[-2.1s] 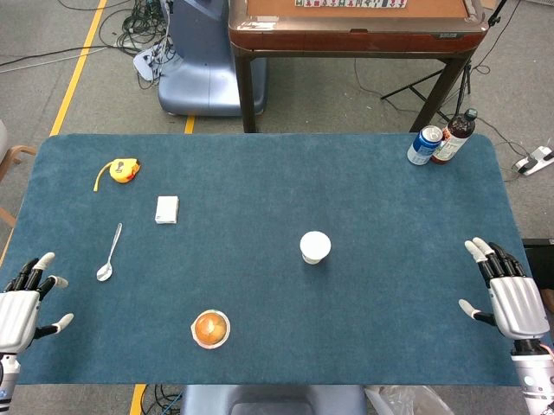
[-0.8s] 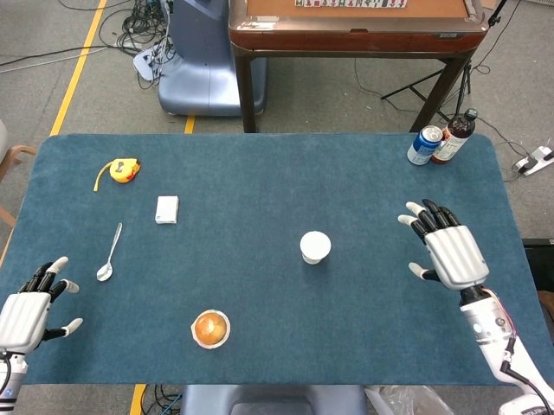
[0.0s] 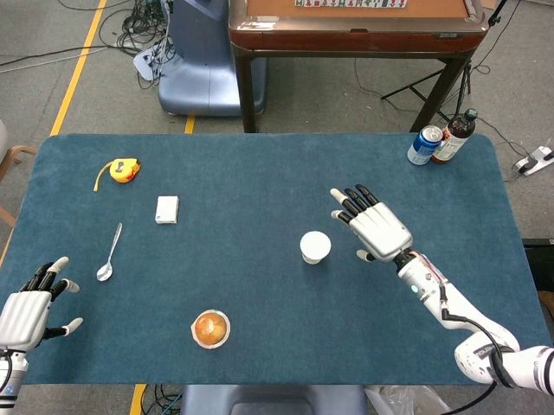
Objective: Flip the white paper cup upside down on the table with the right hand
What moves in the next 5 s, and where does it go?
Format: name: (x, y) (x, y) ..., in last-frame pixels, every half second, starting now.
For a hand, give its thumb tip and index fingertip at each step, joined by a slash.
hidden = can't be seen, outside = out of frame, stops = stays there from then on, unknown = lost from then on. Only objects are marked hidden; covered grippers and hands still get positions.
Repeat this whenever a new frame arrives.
white paper cup: (315, 247) (315, 247) (315, 247) (315, 247) (315, 247) (316, 248) (320, 250) (335, 252) (350, 253) (353, 256) (358, 249)
right robot hand: (358, 252)/(332, 214) (343, 250)/(314, 215) (334, 254)/(300, 222) (329, 259)/(294, 226) (326, 261)/(291, 230) (325, 262)/(294, 234) (329, 264)/(304, 237) (342, 265)/(325, 237) (354, 266)/(348, 239) (357, 271)/(351, 238) (368, 270)/(354, 221)

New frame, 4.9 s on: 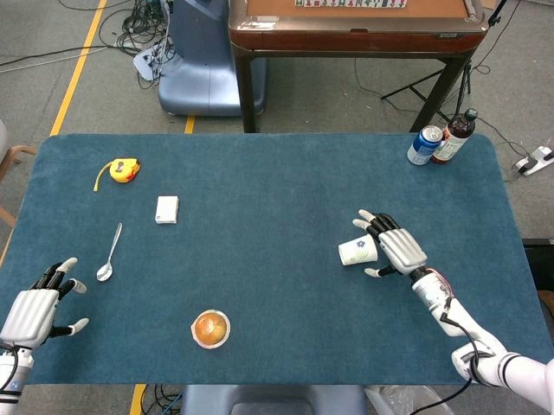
white paper cup: (358, 251) (356, 244) (356, 244) (356, 244) (356, 244) (356, 245) (356, 246) (354, 243) (340, 243) (344, 247) (349, 250)
right robot hand: (365, 271)/(353, 221) (376, 267)/(357, 219) (371, 253)/(353, 214) (357, 261)/(339, 228) (353, 262)/(336, 230) (351, 262)/(335, 232) (350, 261)/(336, 233) (349, 258)/(338, 232) (334, 258)/(330, 231) (340, 259)/(339, 233) (345, 263)/(344, 236)

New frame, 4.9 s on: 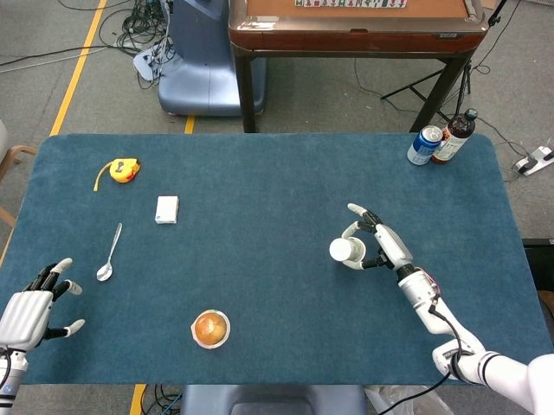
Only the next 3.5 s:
white paper cup: (348, 250) (351, 252) (356, 253) (361, 252) stops
left robot hand: (84, 321)/(80, 292) (84, 321)/(80, 292) (84, 321)/(80, 292) (85, 321)/(82, 293) (86, 321)/(82, 293) (86, 319)/(82, 291) (86, 313)/(81, 285) (86, 307)/(80, 278)
right robot hand: (345, 263)/(344, 236) (347, 264)/(347, 238) (352, 264)/(352, 239) (359, 265)/(357, 232) (366, 267)/(366, 221) (404, 273)/(405, 222) (446, 281)/(453, 227) (468, 285)/(484, 231)

